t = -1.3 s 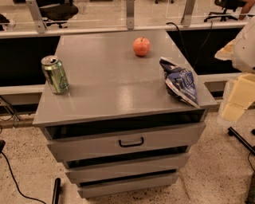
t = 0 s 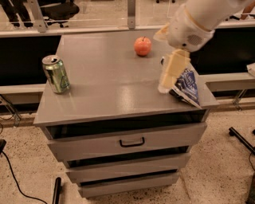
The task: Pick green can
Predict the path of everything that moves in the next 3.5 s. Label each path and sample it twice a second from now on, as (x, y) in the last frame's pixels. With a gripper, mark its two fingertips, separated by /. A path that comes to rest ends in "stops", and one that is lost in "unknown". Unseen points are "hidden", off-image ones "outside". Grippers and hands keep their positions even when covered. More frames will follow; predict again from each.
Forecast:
green soda can: (55, 75) (55, 75) (55, 75) (55, 75) (55, 75) (53, 75) (50, 75) (48, 75)
robot gripper: (163, 90)/(163, 80) (122, 78)/(120, 69) (89, 75)/(88, 66) (76, 79)/(74, 69) (63, 84)/(61, 72) (56, 80)/(55, 70) (49, 76)/(49, 68) (44, 73)/(45, 67)

